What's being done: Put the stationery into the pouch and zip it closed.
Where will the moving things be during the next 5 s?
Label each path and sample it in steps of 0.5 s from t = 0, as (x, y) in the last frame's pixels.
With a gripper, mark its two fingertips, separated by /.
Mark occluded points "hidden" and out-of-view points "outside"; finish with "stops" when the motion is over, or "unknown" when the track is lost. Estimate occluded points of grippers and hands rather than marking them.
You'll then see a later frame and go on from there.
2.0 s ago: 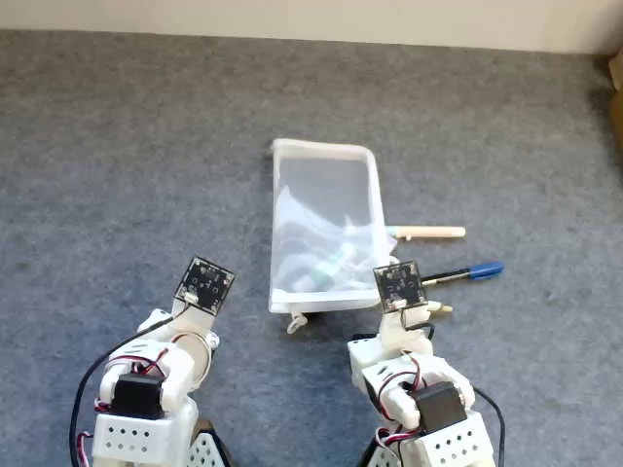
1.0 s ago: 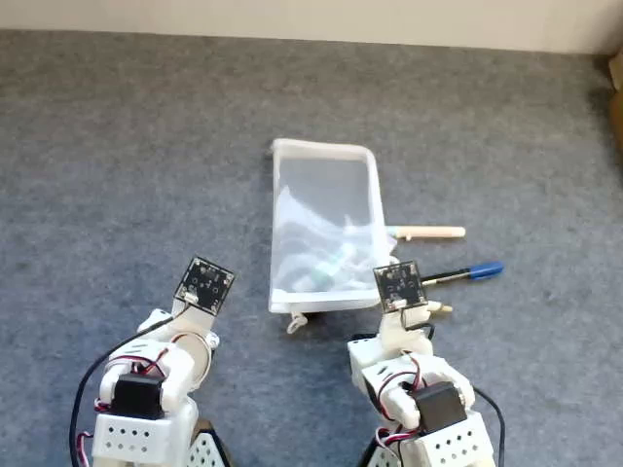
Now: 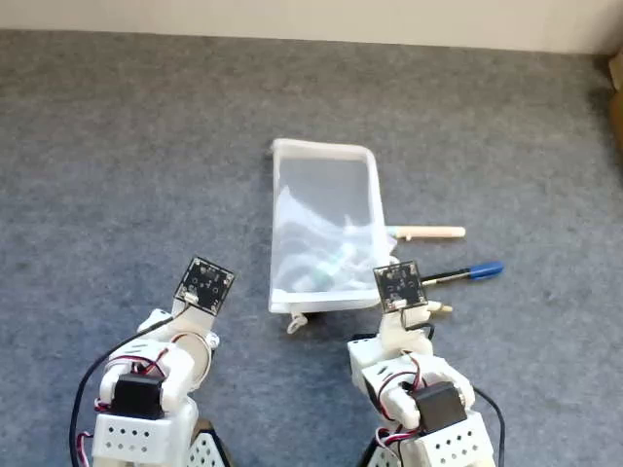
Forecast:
translucent white zipper pouch: (326, 228) (326, 228) (326, 228) (325, 225) (325, 222) (322, 214) (317, 200) (312, 186) (309, 176) stops
left gripper: (202, 309)/(210, 312) (189, 306)/(197, 308) (175, 303)/(184, 305) stops
right gripper: (376, 323)/(385, 321) (382, 321)/(390, 319) (387, 319)/(396, 317) (356, 314)/(368, 306) (325, 309)/(339, 295) (302, 302)/(318, 284) (289, 292)/(307, 273) (276, 282)/(296, 263) (269, 274)/(290, 255) (271, 270)/(289, 253) (276, 267)/(287, 257)

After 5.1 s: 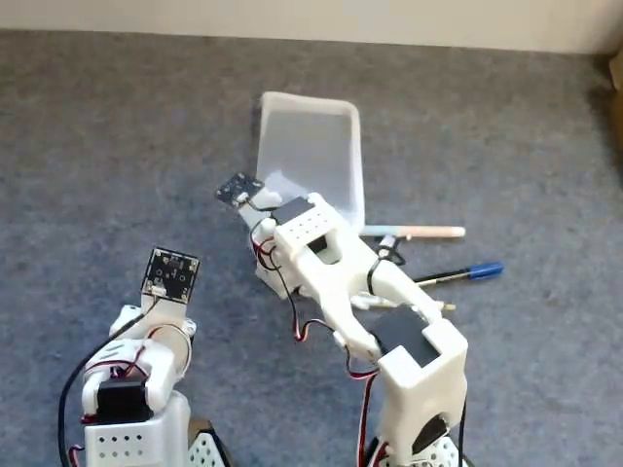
translucent white zipper pouch: (309, 172) (310, 186) (320, 194) (321, 199) (320, 207) (316, 212) (316, 211) (316, 211) (314, 210) (307, 209) (295, 211)
left gripper: (175, 303)/(184, 305) (175, 303)/(184, 305) (169, 297)/(205, 302) (180, 282)/(233, 286) (203, 268)/(267, 281) (212, 256)/(271, 268) (215, 259)/(271, 273) (218, 262)/(272, 279) (222, 260)/(271, 278) (223, 256)/(261, 269) (225, 257)/(236, 265)
right gripper: (276, 267)/(286, 258) (284, 277)/(292, 270) (289, 276)/(297, 268) (293, 271)/(301, 263) (291, 283)/(299, 275) (282, 288)/(290, 280) (280, 288)/(288, 280) (278, 287)/(285, 279) (277, 288)/(285, 280) (279, 293)/(287, 285) (288, 294)/(296, 286)

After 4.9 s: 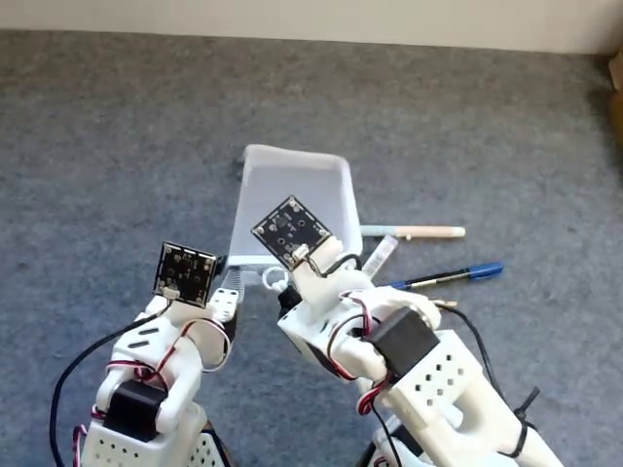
translucent white zipper pouch: (295, 211) (294, 212) (294, 212) (295, 212) (303, 214) (305, 225) (294, 228) (278, 243) (258, 242) (251, 239) (246, 232)
left gripper: (225, 257)/(237, 265) (224, 257)/(234, 264) (223, 257)/(232, 264) (221, 256)/(236, 264) (214, 255)/(250, 269) (210, 252)/(252, 276) (213, 251)/(231, 270) (204, 265)/(212, 270) (185, 266)/(193, 271) (177, 263)/(185, 268) (167, 251)/(175, 254)
right gripper: (281, 297)/(289, 289) (315, 284)/(323, 277) (343, 273)/(351, 267) (366, 267)/(374, 261) (368, 270)/(377, 263) (351, 294)/(362, 286) (351, 295)/(365, 285) (359, 296)/(391, 276) (367, 257)/(402, 245) (359, 253)/(399, 244) (364, 251)/(401, 247)

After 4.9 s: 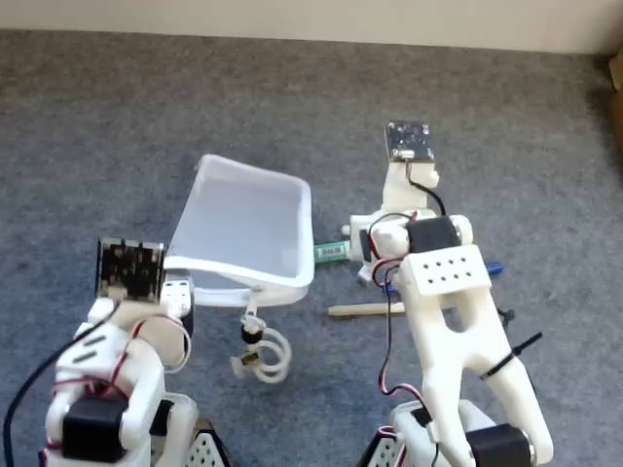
white eraser: (379, 258) (379, 258) (379, 258) (379, 258) (379, 258) (380, 256) (385, 253) (380, 257) (364, 265) (321, 232) (275, 217)
left gripper: (165, 257)/(173, 261) (175, 226)/(183, 229) (175, 221)/(183, 224) stops
right gripper: (364, 252)/(401, 246) (366, 249)/(399, 249) (367, 244)/(399, 248) (368, 238)/(399, 247) (373, 238)/(396, 246) (375, 236)/(394, 242) (380, 233)/(399, 238) (373, 237)/(392, 242) (354, 245)/(375, 246) (301, 218)/(327, 214) (253, 205)/(280, 196)

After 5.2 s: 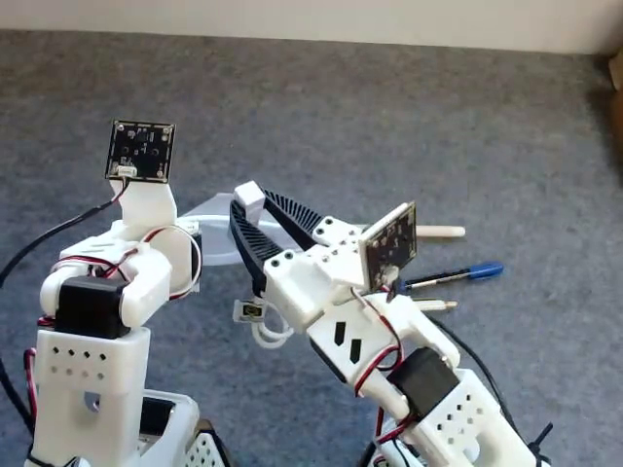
white eraser: (256, 215) (250, 228) (253, 239) (252, 243) (251, 251) hidden hidden hidden hidden hidden hidden
right gripper: (235, 203)/(261, 192) (229, 217)/(249, 201) (231, 227)/(250, 211) (233, 235)/(252, 216) (235, 250)/(256, 227) (239, 263)/(261, 235) (256, 277)/(278, 247) (336, 220)/(364, 204) (379, 212)/(408, 203) (414, 208)/(444, 204) (418, 220)/(445, 211)

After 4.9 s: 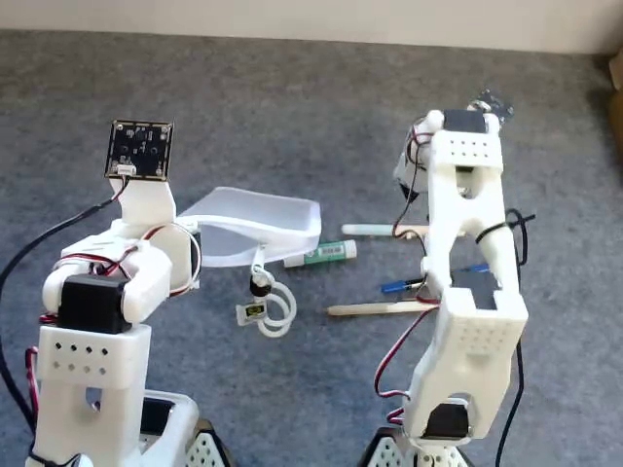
pastel blue and peach pen: (403, 231) (403, 231) (403, 229) (405, 229) (415, 222) (420, 223) (397, 239) (375, 252) (343, 253) (304, 232) (272, 215)
green and white glue stick: (320, 254) (320, 254) (320, 254) (320, 257) (317, 271) stops
right gripper: (414, 216)/(444, 209) (434, 234)/(448, 216) (437, 234)/(446, 220) (439, 229)/(442, 217) (446, 206)/(440, 194) (449, 202)/(441, 192) (430, 203)/(423, 194) (397, 201)/(411, 206) (356, 201)/(377, 203) (313, 181)/(337, 182) (278, 165)/(306, 165)

